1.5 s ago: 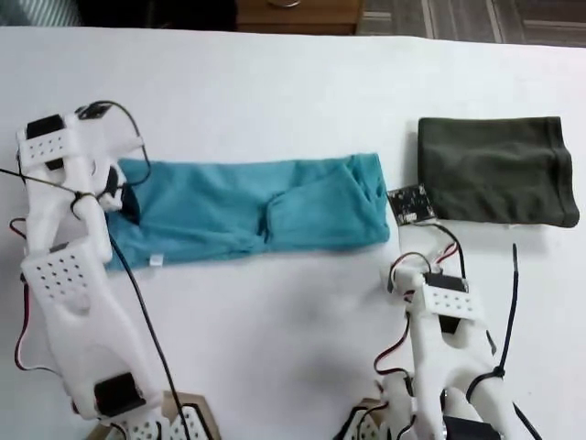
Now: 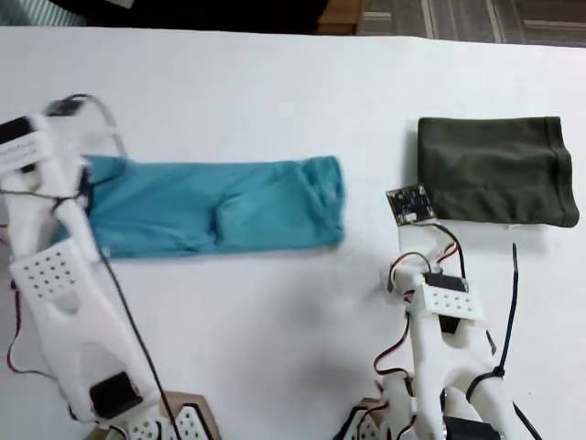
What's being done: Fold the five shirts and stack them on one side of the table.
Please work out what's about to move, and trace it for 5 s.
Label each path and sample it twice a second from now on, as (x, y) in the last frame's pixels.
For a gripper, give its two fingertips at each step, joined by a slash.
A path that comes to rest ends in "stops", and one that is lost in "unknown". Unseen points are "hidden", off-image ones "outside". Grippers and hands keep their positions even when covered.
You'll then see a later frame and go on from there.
teal shirt: (197, 207) (209, 205) (222, 204) (237, 203) (249, 205) stops
left gripper: (85, 211)/(80, 208) (133, 200)/(127, 198) (181, 190)/(175, 187) (233, 188)/(225, 185) (251, 183)/(238, 178) (180, 178)/(163, 174) (70, 231)/(55, 232) (75, 287)/(62, 290) (82, 298)/(70, 301) stops
right gripper: (402, 285)/(411, 283) (402, 285)/(411, 283) (402, 285)/(411, 283) (402, 285)/(411, 283) (402, 285)/(411, 283) (402, 285)/(411, 283) (402, 285)/(411, 283) (387, 256)/(396, 253) (338, 242)/(347, 238) (281, 234)/(290, 228) (258, 225)/(267, 219)

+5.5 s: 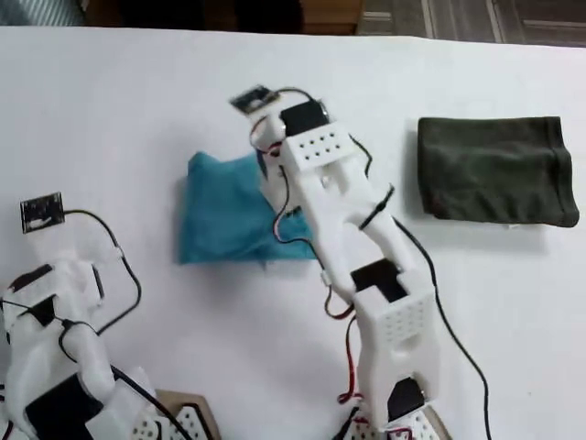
right gripper: (284, 215)/(294, 210) (279, 230)/(289, 225) (250, 176)/(260, 170) (241, 170)/(252, 164) (232, 163)/(244, 157) (266, 210)/(277, 203) (263, 239)/(274, 233) (278, 230)/(289, 224) (293, 221)/(305, 216) (309, 212)/(320, 207) (303, 216)/(314, 211)

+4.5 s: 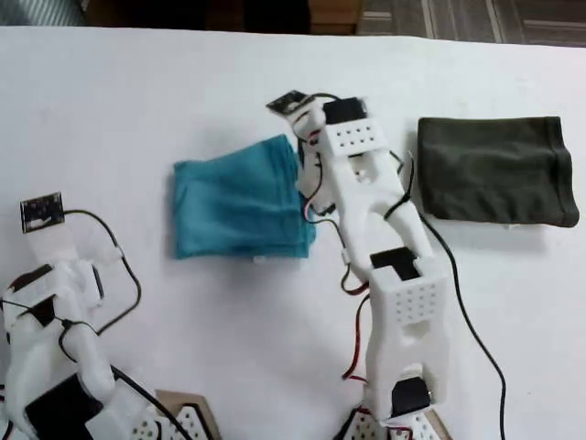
teal shirt: (244, 202) (245, 202) (246, 202) (246, 203) (251, 201) (255, 200) (260, 199) stops
left gripper: (82, 299)/(70, 302) (82, 299)/(70, 302) (82, 299)/(70, 302) (82, 299)/(70, 302) (82, 299)/(70, 302) (82, 299)/(70, 302) (82, 299)/(70, 302) (82, 299)/(70, 302) (79, 293)/(67, 296) (121, 250)/(110, 252) (164, 206)/(153, 207)
right gripper: (309, 212)/(320, 207) (303, 216)/(314, 211) (298, 221)/(308, 215) (292, 225)/(302, 219) (298, 212)/(308, 206) (303, 199)/(314, 193) (309, 185)/(320, 180) (289, 171)/(299, 167) (312, 177)/(322, 172) (314, 203)/(324, 199) (316, 230)/(326, 225)

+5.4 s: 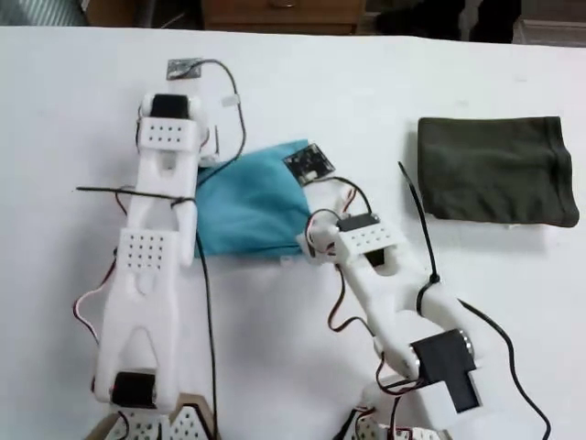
left gripper: (198, 171)/(187, 171) (193, 171)/(183, 171) (178, 170)/(166, 170) (172, 170)/(158, 171) (213, 180)/(201, 178) (203, 211)/(191, 209) (188, 217)/(177, 217) (186, 206)/(175, 209) (208, 225)/(198, 227) (219, 240)/(210, 241) (216, 247)/(207, 248)
right gripper: (318, 251)/(327, 247) (318, 251)/(327, 247) (325, 253)/(334, 248) (337, 252)/(346, 248) (357, 244)/(367, 242) (362, 242)/(371, 241) (362, 242)/(371, 241) (357, 243)/(366, 242) (342, 193)/(353, 192) (324, 166)/(335, 164) (302, 169)/(315, 166)

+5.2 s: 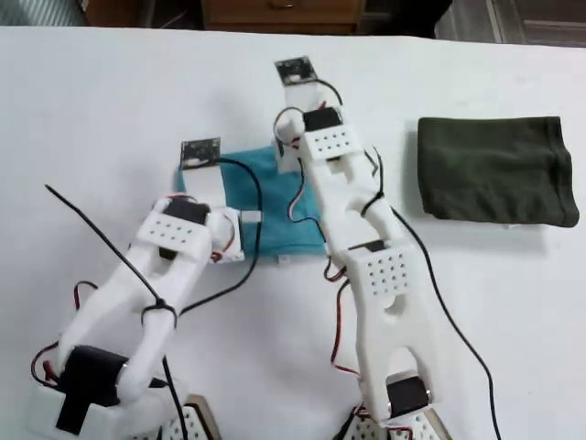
teal shirt: (254, 200) (252, 201) (253, 201) (253, 203) (252, 206) (254, 208) (334, 170) (437, 143) (481, 153) (485, 158) (488, 160)
left gripper: (214, 249)/(205, 250) (199, 242)/(190, 244) (189, 225)/(180, 228) (141, 219)/(132, 223) (134, 219)/(125, 223) (134, 219)/(125, 223) (134, 231)/(125, 235) stops
right gripper: (293, 171)/(307, 169) (295, 162)/(311, 159) (299, 173)/(325, 168) (286, 184)/(328, 181) (279, 207)/(309, 199) (286, 212)/(298, 206) (359, 171)/(368, 167) (448, 148)/(457, 144) (512, 153)/(521, 149) (528, 162)/(537, 158) (541, 161)/(556, 156)

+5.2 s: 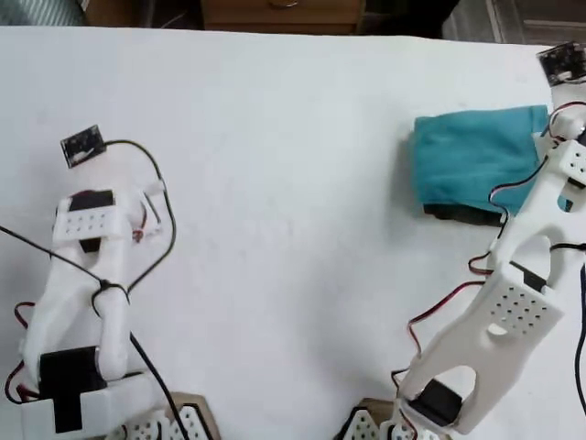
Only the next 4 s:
dark blue printed shirt: hidden hidden hidden hidden hidden hidden (124, 117) (148, 145) (165, 157)
left gripper: (135, 233)/(125, 236) outside outside outside outside outside (73, 82)/(65, 84) (169, 103)/(161, 102) (64, 125)/(49, 127)
right gripper: (546, 160)/(563, 155) (506, 201)/(522, 196) (467, 242)/(480, 237) (428, 283)/(439, 278) (426, 288)/(437, 282) (425, 291)/(436, 286) (420, 289)/(431, 283) (420, 289)/(431, 283) (402, 273)/(413, 269)

